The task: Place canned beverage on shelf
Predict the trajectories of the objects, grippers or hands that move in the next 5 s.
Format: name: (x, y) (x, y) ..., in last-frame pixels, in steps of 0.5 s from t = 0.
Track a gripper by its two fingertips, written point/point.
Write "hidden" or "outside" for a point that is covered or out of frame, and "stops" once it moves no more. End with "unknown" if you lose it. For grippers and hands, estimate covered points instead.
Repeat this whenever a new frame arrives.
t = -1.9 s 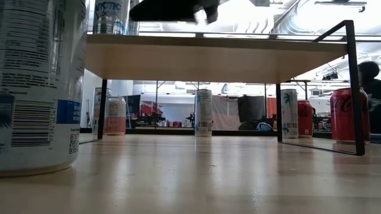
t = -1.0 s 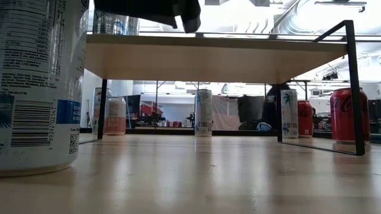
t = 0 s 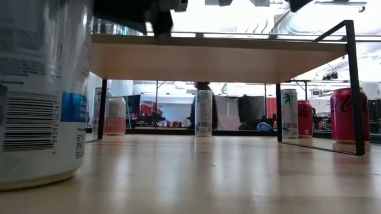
white and blue Celsius can: (33, 80) (30, 83) (27, 86) (32, 86) (39, 84) (42, 82) (45, 81) (46, 80) (43, 79) (47, 68) (73, 15)
right gripper: (63, 5)/(48, 0) (61, 3)/(45, 0) (60, 0)/(42, 0) outside outside outside outside outside (80, 11)/(65, 0) (77, 7)/(63, 0) outside

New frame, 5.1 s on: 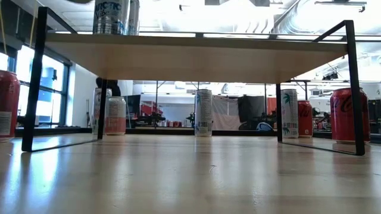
white and blue Celsius can: (80, 1) (102, 6) (109, 8) (115, 10) stops

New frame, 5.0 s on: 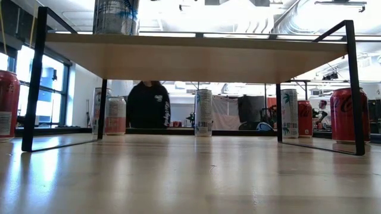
white and blue Celsius can: (116, 11) (115, 11) (110, 11) (102, 10) (99, 10) (97, 10) (94, 10) stops

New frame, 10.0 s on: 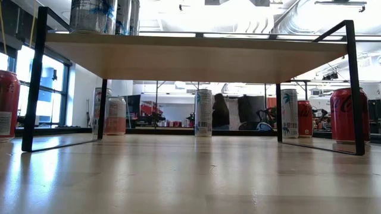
right gripper: outside outside outside outside outside (266, 40)/(282, 35) (265, 58)/(281, 56) (267, 70)/(289, 69) (262, 71)/(288, 71) (271, 81)/(295, 80) (276, 93)/(296, 90)

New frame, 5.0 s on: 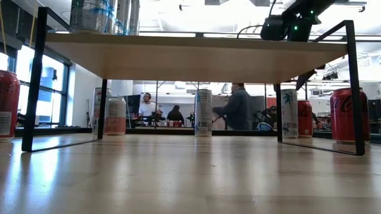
white Celsius can with green palm: (289, 114) (289, 114) (287, 114) (287, 114) (286, 114) (277, 108) (263, 67) (215, 17) (171, 13) (166, 15) (158, 20)
right gripper: (276, 93)/(296, 90) (275, 93)/(296, 91) (275, 93)/(296, 92) (274, 99)/(295, 99) (275, 97)/(293, 95) (266, 90)/(284, 87) (255, 51)/(274, 51) (208, 0)/(228, 0) outside (156, 0)/(179, 0) (149, 0)/(171, 3)

